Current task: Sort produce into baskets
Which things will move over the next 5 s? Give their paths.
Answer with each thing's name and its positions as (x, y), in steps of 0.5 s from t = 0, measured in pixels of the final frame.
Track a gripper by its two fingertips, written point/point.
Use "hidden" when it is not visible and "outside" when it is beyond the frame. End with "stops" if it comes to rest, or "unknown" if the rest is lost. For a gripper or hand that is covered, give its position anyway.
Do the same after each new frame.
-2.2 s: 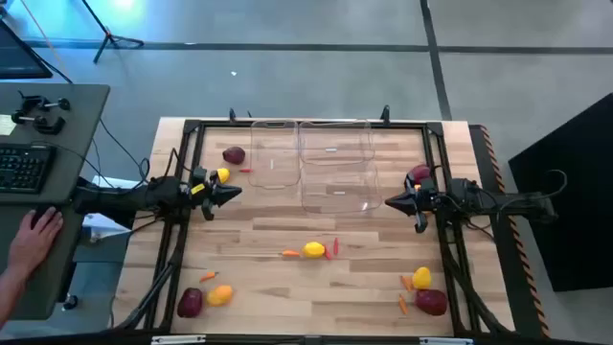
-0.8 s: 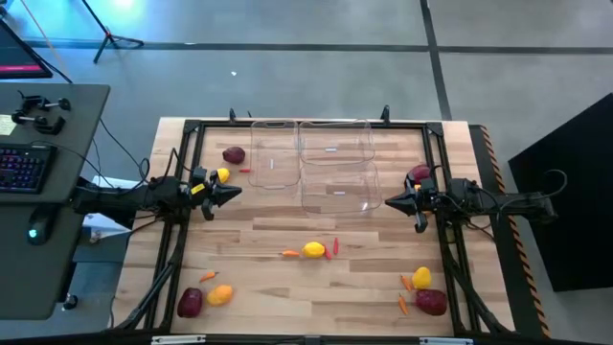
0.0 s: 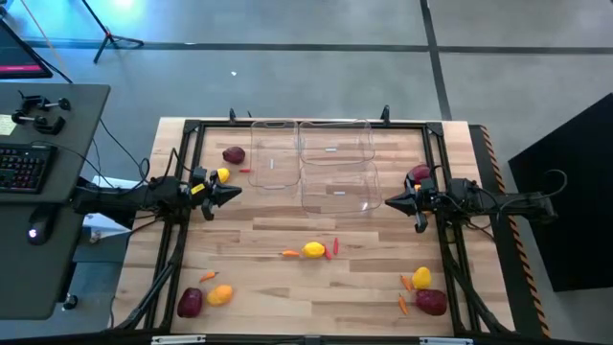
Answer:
orange mango: (419, 192) (419, 192) (419, 192) (419, 192) (419, 192) (419, 192) (419, 192) (419, 192) (403, 174) (382, 150) (362, 132)
robot's right gripper: (385, 201)/(385, 201) (385, 196)/(385, 196) (425, 138)/(425, 138) (397, 147)/(397, 147) (407, 178)/(411, 178) (410, 186)/(425, 179) (411, 191)/(422, 180) (414, 196)/(424, 185) (411, 199)/(421, 189) (407, 188)/(414, 183) (352, 137)/(360, 134)

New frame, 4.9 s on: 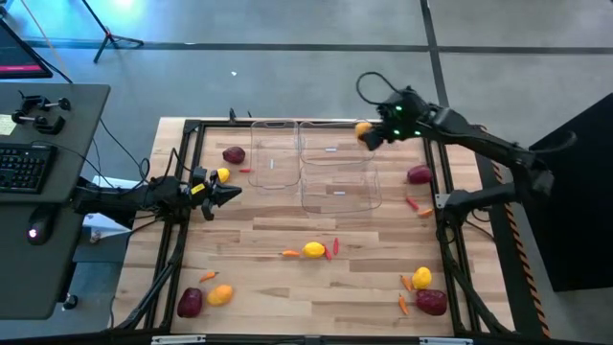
orange mango: (365, 131) (350, 135) (336, 138) (321, 142) stops
yellow lemon: (421, 278) (421, 278) (421, 278) (421, 278) (421, 278) (423, 278) (427, 277) (426, 278) (364, 226) (350, 188) (335, 149)
robot's right gripper: (359, 137)/(366, 134) (345, 144)/(353, 141) (341, 143)/(356, 139) (360, 200)/(372, 192) (411, 270)/(436, 263) (410, 278)/(433, 271) (416, 284)/(437, 274) (420, 280)/(430, 277) (362, 220)/(368, 219) (345, 136)/(353, 136) (335, 134)/(349, 133)

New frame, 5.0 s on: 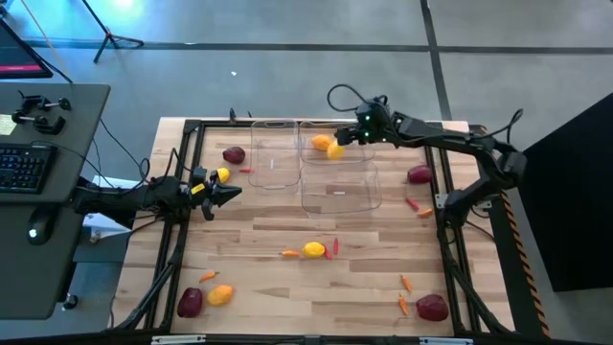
yellow lemon: (314, 250) (314, 250) (314, 250) (314, 250) (315, 252) hidden hidden (335, 126) (331, 135) (326, 147) (322, 157)
robot's left gripper: (242, 191)/(242, 191) (242, 191)/(242, 191) (238, 185)/(238, 185) (232, 189)/(229, 194) (239, 192)/(238, 204) (239, 189)/(239, 201) (228, 157)/(227, 171) (235, 163)/(235, 176) (243, 165)/(244, 177) (214, 143)/(225, 150) (204, 167)/(216, 171)
robot's right gripper: (335, 134)/(349, 133) (324, 146)/(334, 142) (309, 242)/(318, 227) (313, 263)/(320, 241) (312, 260)/(315, 235) (311, 259)/(314, 241) (302, 207)/(304, 199) (329, 135)/(336, 128) (335, 134)/(345, 129) (337, 132)/(352, 122) (334, 137)/(348, 126)

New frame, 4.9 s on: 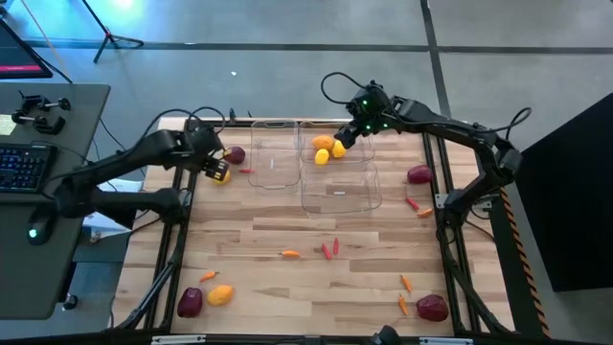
yellow lemon: (221, 175) (220, 176) (219, 177) (217, 179) (214, 182) (221, 169) (274, 153) (313, 145) (314, 150) stops
robot's left gripper: (201, 165)/(213, 169) (211, 168)/(221, 173) (216, 170)/(224, 176) (217, 173)/(226, 180) (216, 174)/(224, 181) (215, 163)/(222, 168) (279, 151)/(284, 158) (311, 138)/(317, 144) (306, 136)/(315, 147) (266, 180)/(271, 192) (225, 254)/(233, 263)
robot's right gripper: (335, 137)/(349, 125) (334, 137)/(348, 126) (332, 141)/(346, 130) (331, 142)/(345, 130) (331, 142)/(345, 130) (333, 141)/(346, 129) (344, 125)/(356, 113) (347, 121)/(360, 111) stops

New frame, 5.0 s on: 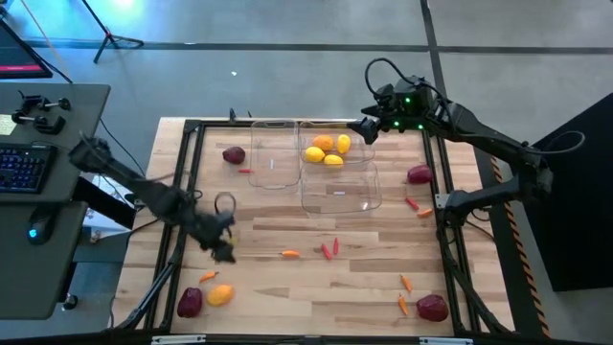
orange mango: (219, 295) (219, 295) (221, 293) (225, 281) (251, 233) (295, 151) (316, 137) (322, 146) (325, 157) stops
robot's left gripper: (225, 254)/(233, 263) (213, 286)/(220, 301) (213, 289)/(221, 304) (210, 287)/(219, 301) (244, 250)/(249, 261) (301, 140)/(309, 149) (319, 132)/(327, 140) (310, 137)/(319, 149) (287, 155)/(293, 169) (279, 158)/(287, 171) (278, 159)/(284, 172)
robot's right gripper: (348, 124)/(361, 112) (348, 125)/(361, 112) (350, 128)/(363, 115) (351, 130)/(363, 116) (351, 130)/(363, 116) (346, 121)/(358, 109) (345, 118)/(357, 107) (348, 121)/(361, 111) (369, 163)/(387, 151) (406, 166)/(431, 166) (416, 169)/(434, 182)

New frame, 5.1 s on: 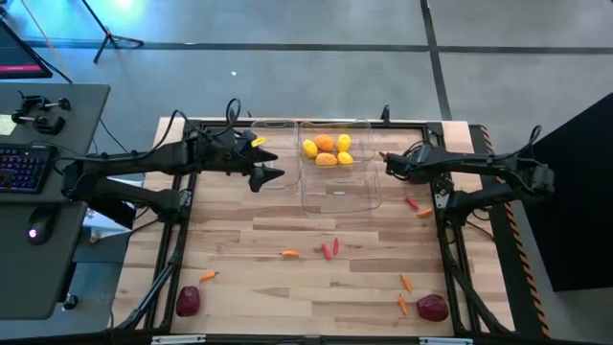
purple onion: (420, 174) (415, 176) (408, 178) (406, 177) (405, 176) (405, 177) (407, 183) stops
robot's right gripper: (417, 165)/(434, 179) (414, 161)/(428, 177) (402, 166)/(418, 179) (403, 160)/(422, 170) (398, 161)/(419, 165) (400, 169)/(420, 166) (398, 182)/(417, 176) (402, 168)/(423, 172) (403, 169)/(418, 184) (401, 174)/(415, 190) (397, 176)/(410, 192)

